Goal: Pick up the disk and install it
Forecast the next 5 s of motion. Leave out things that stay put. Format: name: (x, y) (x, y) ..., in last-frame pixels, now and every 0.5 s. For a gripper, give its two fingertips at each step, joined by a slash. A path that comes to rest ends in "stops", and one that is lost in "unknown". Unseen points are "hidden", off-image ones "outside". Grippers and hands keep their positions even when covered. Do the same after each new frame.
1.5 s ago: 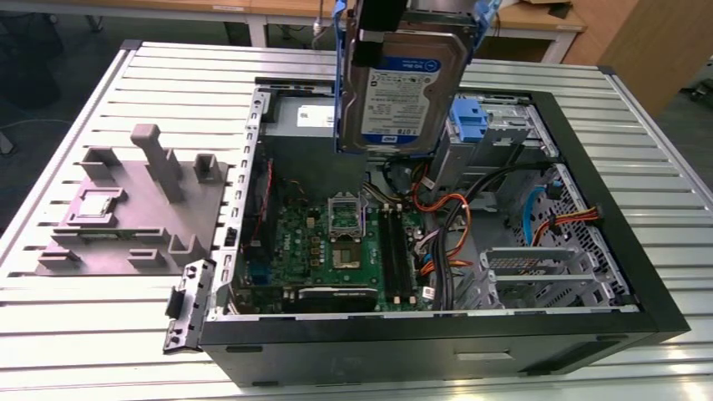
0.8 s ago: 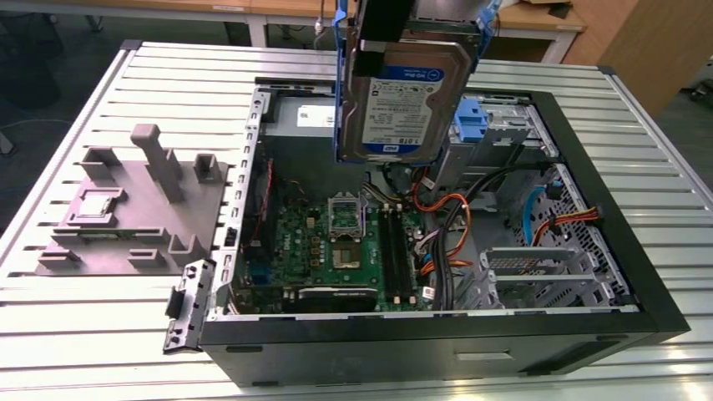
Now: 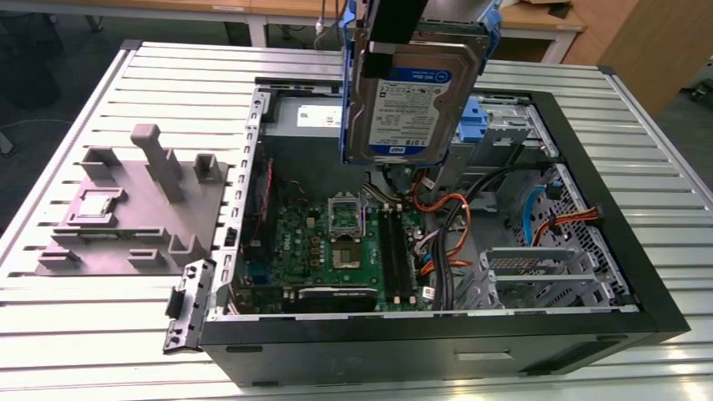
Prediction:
hard drive in blue caddy: (413, 96) (415, 97) (417, 98) (418, 99) (420, 100) (423, 105) (431, 110) (444, 114) (453, 120) (456, 127) (457, 130)
black robot gripper: (375, 77)/(375, 65) (377, 78)/(377, 66) (379, 79)/(379, 67) (381, 80)/(381, 68) (383, 81)/(383, 69) (387, 86)/(386, 74) (396, 92)/(394, 80) (409, 95)/(408, 83) (419, 101)/(417, 89) (421, 111)/(419, 98) (422, 113)/(420, 101)

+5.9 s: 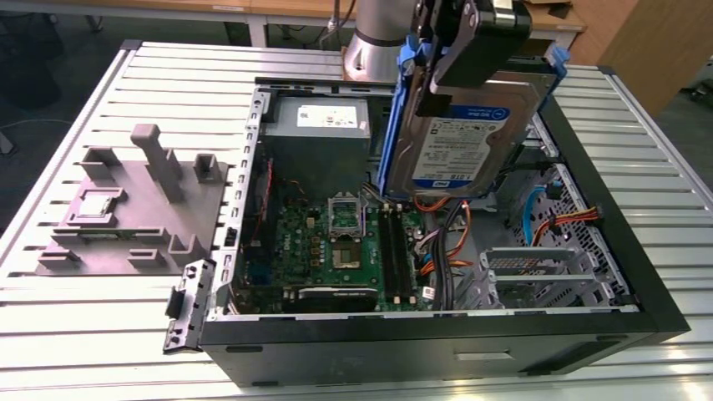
hard drive in blue caddy: (463, 133) (471, 141) (479, 149) (492, 154) (503, 162) (507, 176) (520, 179) (528, 182) (528, 182) (528, 182) (533, 189)
black robot gripper: (430, 115)/(427, 102) (438, 125)/(434, 113) (445, 136)/(442, 124) (461, 141)/(457, 129) (473, 150)/(469, 138) (478, 167)/(474, 154) (493, 171)/(489, 158) (502, 174)/(498, 160) (502, 174)/(498, 160) (502, 174)/(498, 160) (507, 183)/(501, 169)

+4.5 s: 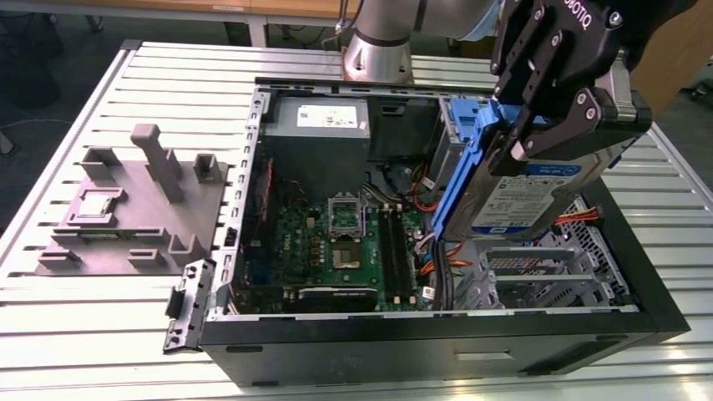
hard drive in blue caddy: (528, 182) (533, 189) (541, 195) (554, 199) (567, 203) (579, 207) (588, 210) (589, 210) (590, 210) (591, 211) (596, 215)
black robot gripper: (502, 174)/(498, 160) (507, 183)/(501, 169) (515, 190)/(509, 177) (530, 194)/(524, 181) (545, 199)/(538, 186) (559, 203)/(553, 190) (569, 206)/(562, 193) (570, 207)/(563, 193) (571, 207)/(564, 194) (572, 208)/(566, 195) (577, 212)/(570, 198)

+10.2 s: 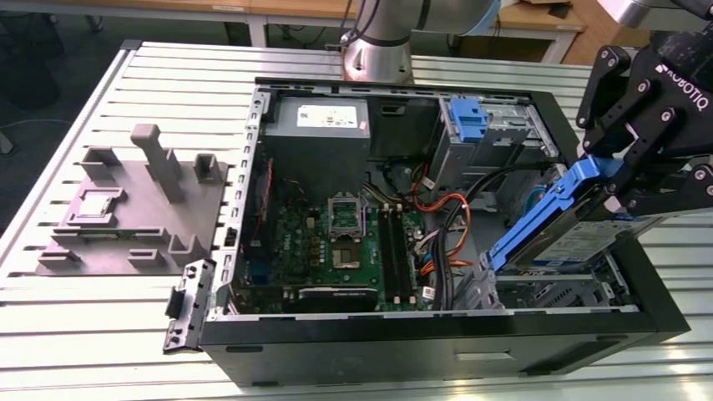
hard drive in blue caddy: (602, 222) (566, 249) (531, 276) (524, 282) stops
black robot gripper: (589, 219)/(582, 206) (590, 220)/(575, 195) (591, 221)/(569, 184) (583, 219)/(568, 192) (574, 219)/(565, 204) (565, 222)/(560, 213) (559, 227)/(556, 219) (551, 232)/(547, 225) (542, 237)/(539, 229) (539, 240)/(536, 233) (538, 242)/(535, 234)

